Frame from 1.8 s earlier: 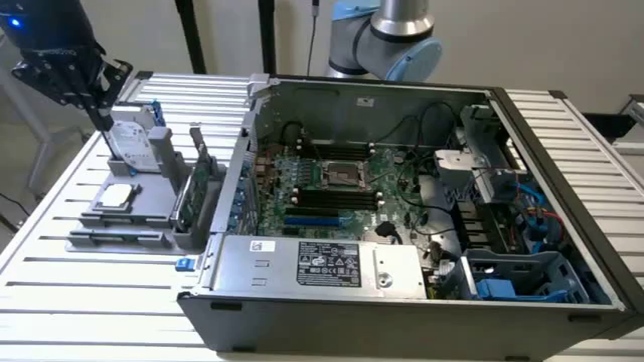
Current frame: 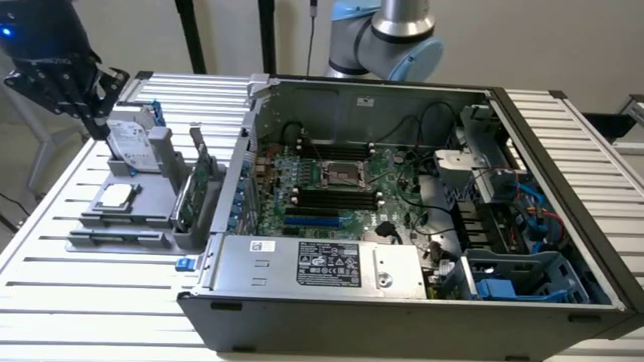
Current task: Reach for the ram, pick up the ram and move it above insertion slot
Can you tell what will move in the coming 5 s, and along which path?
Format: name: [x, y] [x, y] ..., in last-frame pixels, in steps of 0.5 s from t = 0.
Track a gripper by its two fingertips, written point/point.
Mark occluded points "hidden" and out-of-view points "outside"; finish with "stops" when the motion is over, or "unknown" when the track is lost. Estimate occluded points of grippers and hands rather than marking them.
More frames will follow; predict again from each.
gripper: [104, 137]/[103, 137] [97, 149]/[96, 149] [90, 155]/[89, 155] [83, 157]/[83, 157] stops

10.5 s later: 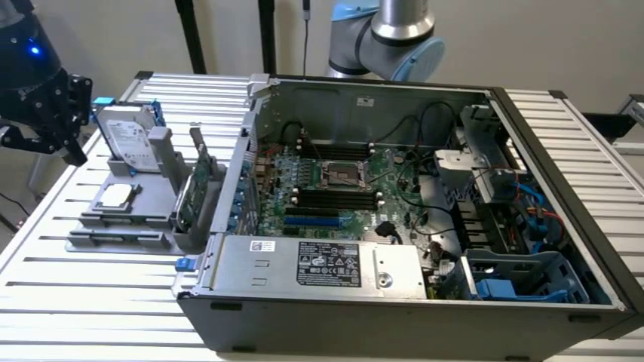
gripper: [78, 163]/[78, 163] [79, 164]/[79, 165] [80, 164]/[79, 165] [80, 164]/[79, 165] [86, 157]/[73, 172] [90, 154]/[70, 178] [92, 158]/[74, 182] [95, 163]/[78, 187] [97, 168]/[81, 192] [100, 172]/[84, 197] [103, 177]/[88, 201]

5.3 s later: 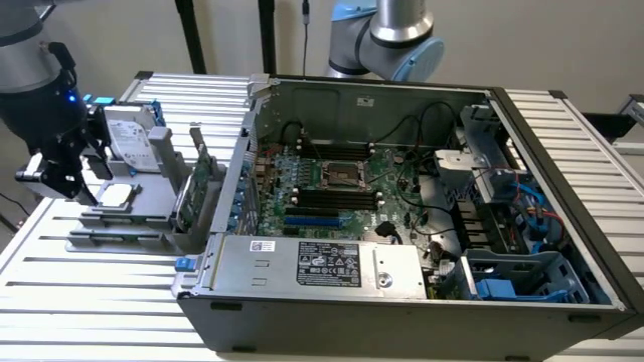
gripper: [105, 180]/[90, 204] [108, 184]/[93, 209] [109, 189]/[95, 213] [108, 193]/[94, 218] [111, 201]/[97, 226] [113, 205]/[100, 230] [115, 209]/[103, 234] [116, 216]/[104, 241] [118, 220]/[106, 246] [120, 224]/[109, 249] [120, 225]/[110, 250]

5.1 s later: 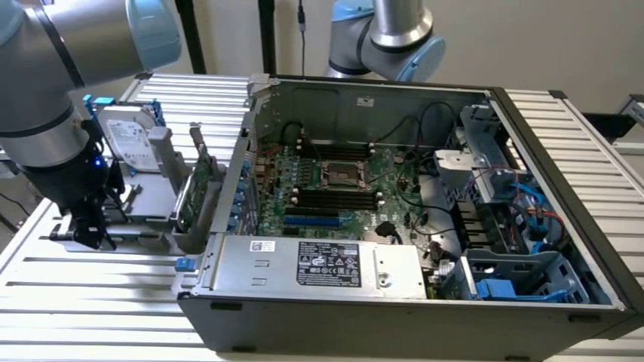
gripper: [120, 225]/[110, 250] [121, 225]/[110, 251] [122, 227]/[111, 252] [123, 229]/[113, 254] [124, 230]/[114, 255] [124, 230]/[114, 255] [124, 228]/[114, 253] [122, 234]/[117, 247] [121, 239]/[120, 242] stops

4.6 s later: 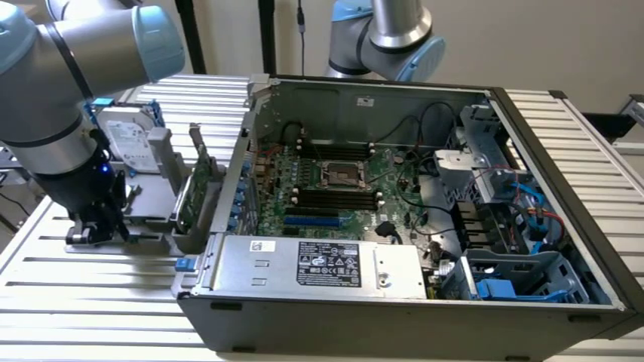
green RAM stick: [116, 237] [116, 237] [115, 236] [113, 231] [108, 223] [103, 215] [100, 206] [102, 196] [105, 186] [108, 175] [111, 165]
gripper: [122, 238]/[120, 241] [122, 238]/[121, 240] [122, 237]/[121, 239] [119, 233]/[118, 234] [115, 226]/[114, 228] [109, 217]/[108, 219] [104, 207]/[103, 209] [102, 196]/[101, 198] [106, 186]/[105, 188] [116, 176]/[115, 178] [126, 166]/[125, 168]

